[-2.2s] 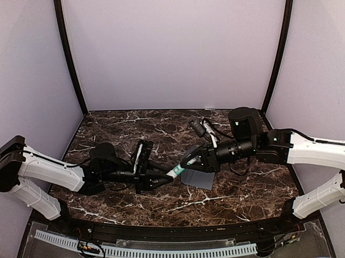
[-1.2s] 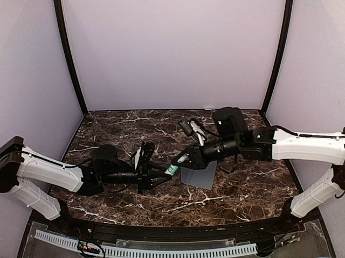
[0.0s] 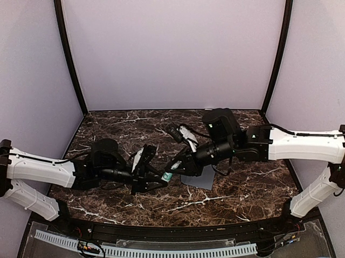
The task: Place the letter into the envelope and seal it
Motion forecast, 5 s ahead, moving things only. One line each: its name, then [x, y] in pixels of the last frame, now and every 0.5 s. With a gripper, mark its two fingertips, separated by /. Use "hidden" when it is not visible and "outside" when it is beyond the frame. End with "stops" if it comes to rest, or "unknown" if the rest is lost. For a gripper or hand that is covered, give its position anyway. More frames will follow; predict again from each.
green and white glue stick: [170, 172] [166, 169] [161, 157] [164, 154] [173, 166] [178, 157] [178, 157] [177, 157] [168, 161] [144, 170] [141, 173]
robot's left gripper: [167, 179]/[167, 184] [165, 177]/[166, 181] [158, 160]/[161, 164] [160, 154]/[164, 161] [159, 136]/[167, 151] [159, 147]/[166, 165] [174, 154]/[179, 165] [179, 157]/[181, 161] [164, 164]/[167, 168] [138, 174]/[142, 175] [135, 176]/[140, 177]
robot's right gripper: [165, 171]/[167, 168] [160, 168]/[162, 165] [157, 153]/[161, 151] [161, 148]/[165, 148] [170, 159]/[174, 158] [176, 150]/[180, 149] [175, 150]/[180, 150] [175, 151]/[180, 150] [183, 150]/[203, 146] [204, 151]/[224, 148] [206, 151]/[227, 148]

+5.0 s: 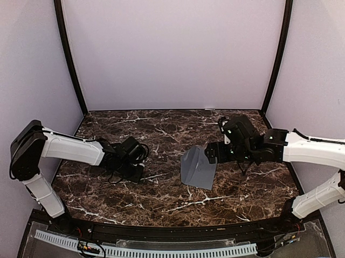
robot's left gripper: [135, 176]/[140, 177] [134, 176]/[143, 178] [136, 174]/[147, 177] [154, 155]/[162, 157] [167, 156]/[172, 157] [170, 157]/[175, 158] [173, 159]/[177, 160] [182, 157]/[186, 158] [190, 162]/[193, 163] stops
robot's right gripper: [206, 151]/[227, 148] [207, 151]/[228, 148] [210, 150]/[230, 148] [219, 152]/[228, 152] [214, 164]/[221, 164] [208, 162]/[212, 162] [205, 161]/[209, 162] [205, 161]/[209, 161] [205, 161]/[209, 161] [207, 156]/[209, 157] [198, 166]/[198, 166]

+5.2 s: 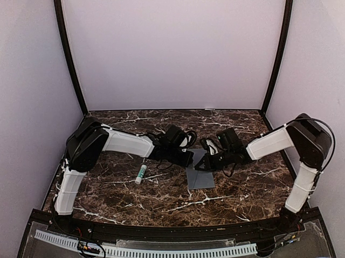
robot's left gripper: [191, 162]/[191, 162] [190, 162]/[190, 162] [184, 169]/[186, 170] [191, 158]/[193, 159] [194, 162]/[196, 163] [196, 161]/[197, 161] stops
robot's right gripper: [195, 168]/[195, 168] [195, 167]/[195, 167] [195, 167]/[195, 167] [197, 166]/[197, 166] [197, 165]/[197, 165] [196, 165]/[196, 165] [199, 157]/[199, 157] [200, 164]/[200, 164] [201, 165]/[201, 165] [203, 168]/[203, 168] [199, 168]/[199, 168]

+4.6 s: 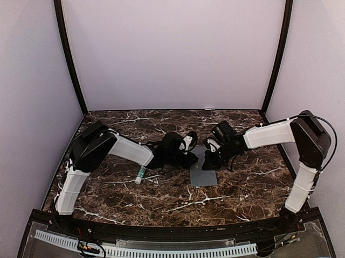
robot's left gripper: [196, 160]/[196, 160] [196, 160]/[196, 160] [196, 160]/[196, 160] [190, 152]/[191, 153] [191, 170]/[193, 171] [193, 175]/[195, 176] [195, 176]/[197, 177] [194, 178]/[195, 179] stops
robot's right gripper: [203, 168]/[203, 168] [199, 169]/[199, 169] [199, 170]/[199, 170] [196, 169]/[196, 169] [196, 169]/[196, 169] [196, 169]/[196, 169] [196, 169]/[196, 169] [197, 166]/[197, 166] [201, 162]/[201, 162] [195, 163]/[195, 163] [198, 164]/[198, 164]

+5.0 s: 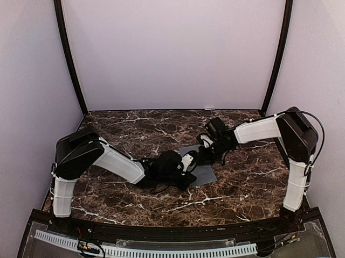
robot's left gripper: [195, 180]/[196, 180] [195, 180]/[196, 180] [195, 180]/[196, 180] [195, 180]/[196, 181] [194, 181]/[194, 181] [192, 178]/[194, 180] [178, 147]/[189, 155] [110, 119]/[133, 124] [75, 126]/[97, 126] [74, 132]/[94, 132] [75, 134]/[93, 132]
robot's right gripper: [198, 163]/[198, 163] [200, 161]/[200, 161] [194, 160]/[194, 160] [199, 164]/[199, 164] [202, 164]/[202, 164] [202, 150]/[204, 150] [205, 134]/[219, 135] [231, 109]/[249, 111] [248, 124]/[267, 123] [256, 127]/[275, 127] [257, 127]/[274, 128]

